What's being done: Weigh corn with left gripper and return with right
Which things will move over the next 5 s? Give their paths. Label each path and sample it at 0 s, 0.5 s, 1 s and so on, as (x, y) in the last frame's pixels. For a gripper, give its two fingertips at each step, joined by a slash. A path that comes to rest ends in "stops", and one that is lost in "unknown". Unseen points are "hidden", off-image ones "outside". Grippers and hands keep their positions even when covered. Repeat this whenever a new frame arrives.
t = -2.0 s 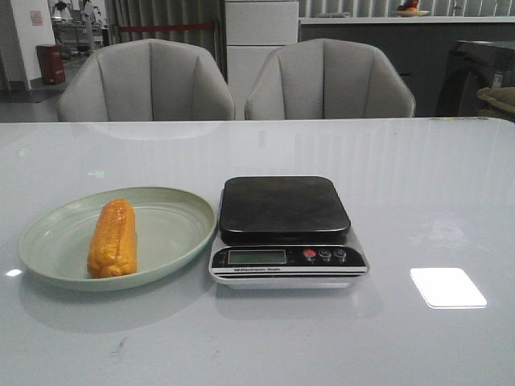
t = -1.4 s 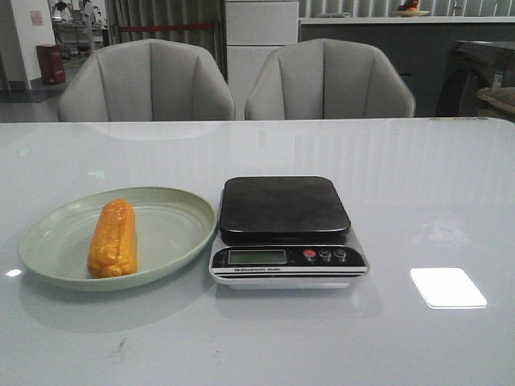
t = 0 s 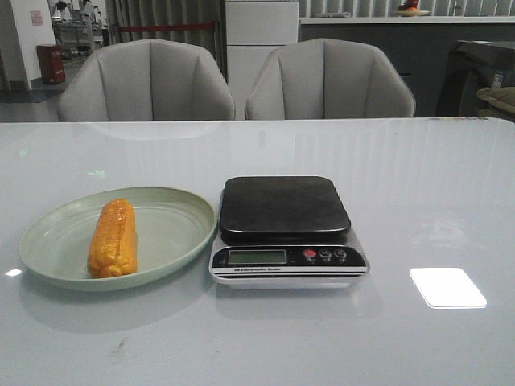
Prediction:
orange corn cob: (113, 239) (113, 239) (113, 239) (113, 239) (113, 239) (107, 242) (214, 182) (266, 185) (275, 195) stops
robot's left gripper: outside outside outside outside/(49, 163) (79, 211)/(131, 211) (109, 251)/(147, 250) (225, 168)/(250, 166) (276, 193)/(306, 191) (265, 200)/(316, 197) (209, 149)/(256, 150) (70, 96)/(118, 99)

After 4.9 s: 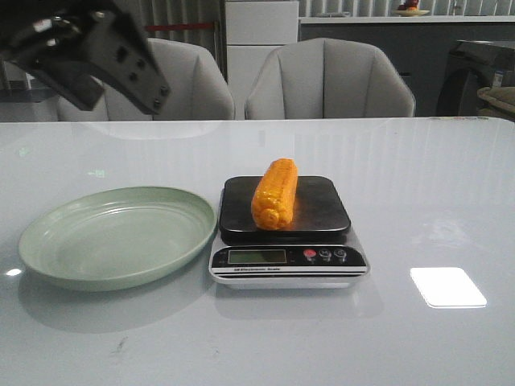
orange corn cob: (275, 195) (275, 195) (275, 195) (275, 195) (275, 195) (275, 195) (275, 195) (275, 195) (277, 195) (270, 192) (170, 192)
robot's left gripper: (117, 114)/(163, 118) outside outside outside outside outside outside outside outside outside outside
robot's right gripper: outside outside outside outside outside outside (402, 61)/(476, 68) (252, 128)/(316, 138) (251, 200)/(300, 206) (248, 219)/(291, 225) (129, 190)/(176, 200)

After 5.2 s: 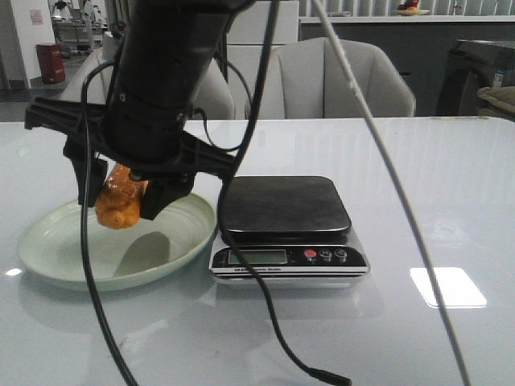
orange corn cob: (122, 192) (121, 209) (120, 226) (119, 236) stops
robot's right gripper: (95, 204)/(143, 216) (88, 228)/(147, 242) (147, 131)/(212, 139) (341, 53)/(400, 61) (501, 48)/outside outside outside outside stops

